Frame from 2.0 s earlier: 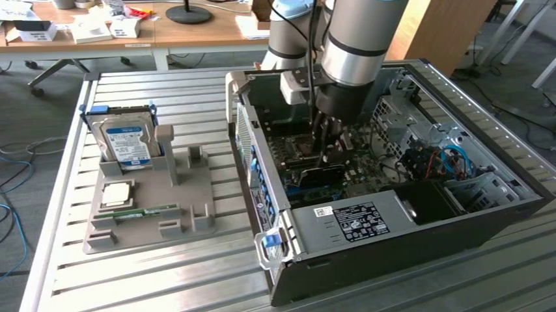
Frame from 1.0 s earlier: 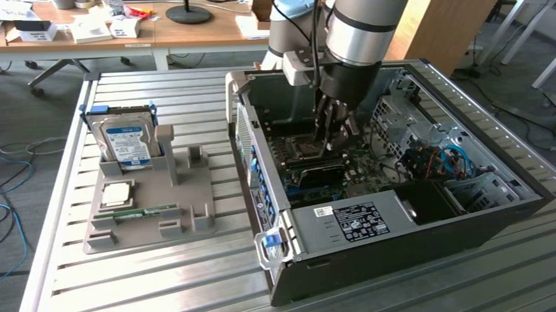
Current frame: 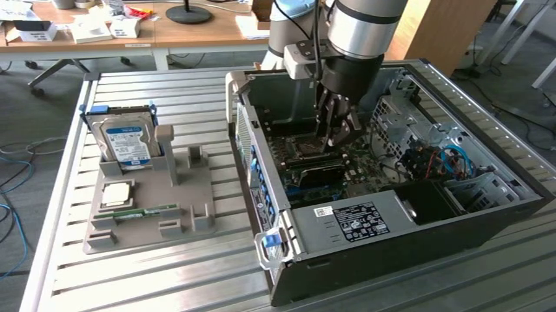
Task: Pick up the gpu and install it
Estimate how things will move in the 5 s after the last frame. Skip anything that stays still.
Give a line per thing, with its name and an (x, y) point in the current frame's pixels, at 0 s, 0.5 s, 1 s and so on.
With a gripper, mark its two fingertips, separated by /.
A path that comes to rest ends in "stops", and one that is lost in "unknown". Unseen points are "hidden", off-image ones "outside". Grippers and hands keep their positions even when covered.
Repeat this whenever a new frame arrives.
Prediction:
gripper: (321, 137)/(328, 151) (321, 137)/(328, 151) (321, 137)/(328, 151) (322, 140)/(327, 148) (324, 144)/(325, 144) (324, 144)/(325, 144) (324, 145)/(324, 145) (323, 149)/(323, 149) (322, 152)/(322, 152) (321, 156)/(321, 156) (320, 158)/(320, 158)

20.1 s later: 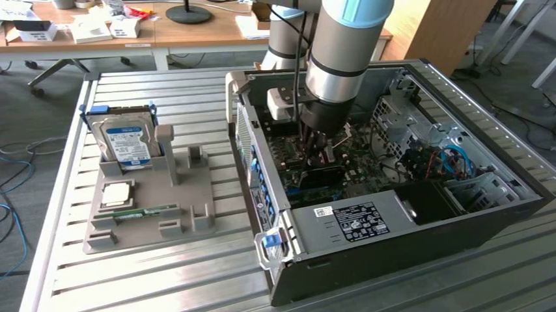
gripper: (308, 168)/(309, 168) (308, 168)/(309, 168) (308, 168)/(309, 168) (309, 166)/(309, 167) (310, 164)/(310, 164) (310, 160)/(311, 161) (312, 156)/(312, 157) (313, 153)/(313, 153) (314, 149)/(314, 149) stops

